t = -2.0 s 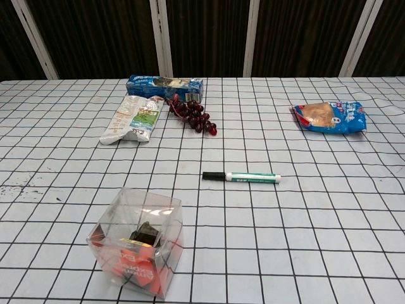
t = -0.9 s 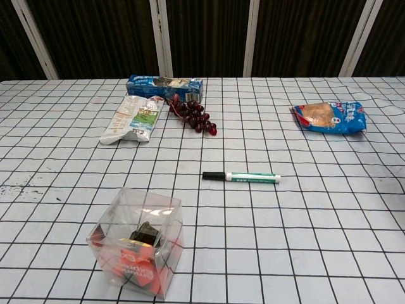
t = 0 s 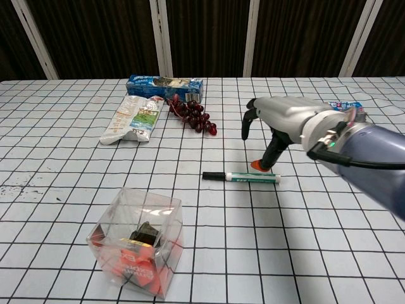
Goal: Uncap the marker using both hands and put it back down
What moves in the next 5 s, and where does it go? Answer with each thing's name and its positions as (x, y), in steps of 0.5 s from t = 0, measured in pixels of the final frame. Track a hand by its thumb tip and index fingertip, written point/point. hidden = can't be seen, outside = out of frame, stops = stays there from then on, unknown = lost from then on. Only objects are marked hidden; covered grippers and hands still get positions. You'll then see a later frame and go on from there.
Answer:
green and white marker: (249, 177) (249, 177) (249, 177) (250, 178) (251, 177) (248, 170) (250, 143) (248, 102) (224, 62) (184, 57) (150, 62)
black marker cap: (214, 176) (214, 176) (214, 176) (214, 177) (216, 177) (212, 169) (211, 141) (206, 101) (179, 60) (137, 57) (100, 61)
right robot hand: (253, 165)/(244, 138) (249, 181)/(243, 160) (257, 185)/(253, 171) (260, 184)/(259, 172) (262, 183)/(262, 172) (259, 176)/(258, 166) (262, 150)/(261, 138) (261, 109)/(260, 96) (237, 68)/(236, 55) (198, 63)/(199, 49) (164, 67)/(166, 52)

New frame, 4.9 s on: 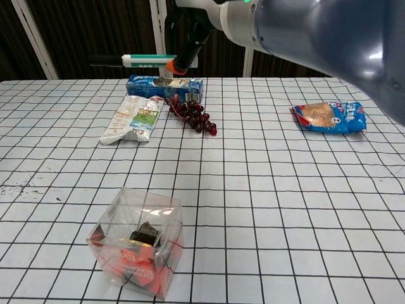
green and white marker: (154, 61) (133, 62) (131, 54) (127, 56) (127, 56) (129, 57) (132, 58) (127, 60) (128, 60) (131, 61) (139, 65)
black marker cap: (105, 61) (82, 62) (82, 52) (78, 55) (78, 55) (79, 56) (83, 57) (78, 57) (79, 55) (82, 60) (67, 59)
left robot hand: outside (1, 68)/(14, 28) (34, 75)/(49, 37) (56, 67)/(66, 40) (69, 65)/(77, 43) (79, 64)/(84, 46) (80, 65)/(86, 48) (78, 67)/(85, 49) (80, 64)/(84, 48) (82, 68)/(86, 53) (67, 68)/(70, 53)
right robot hand: (168, 67)/(170, 53) (149, 67)/(151, 52) (146, 59)/(149, 46) (142, 61)/(145, 47) (142, 61)/(145, 48) (144, 62)/(147, 49) (147, 63)/(150, 50) (142, 64)/(145, 51) (143, 65)/(146, 52) (146, 66)/(150, 53) (157, 70)/(160, 58)

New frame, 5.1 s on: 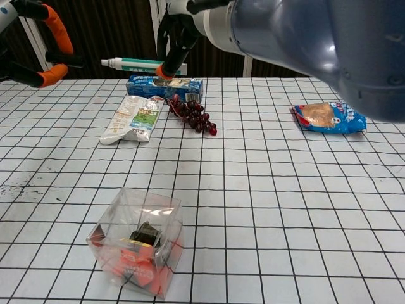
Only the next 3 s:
green and white marker: (140, 66) (205, 111) (238, 145) (238, 156) (241, 162) stops
black marker cap: (65, 59) (18, 91) (16, 135) (31, 159) (34, 168) stops
left robot hand: (65, 68)/(68, 53) (19, 99)/(23, 84) (13, 140)/(16, 120) (5, 136)/(5, 82) outside outside outside
right robot hand: (159, 71)/(161, 59) (220, 116)/(220, 105) (251, 150)/(251, 136) (265, 162)/(261, 119) (292, 151)/(288, 98) outside outside

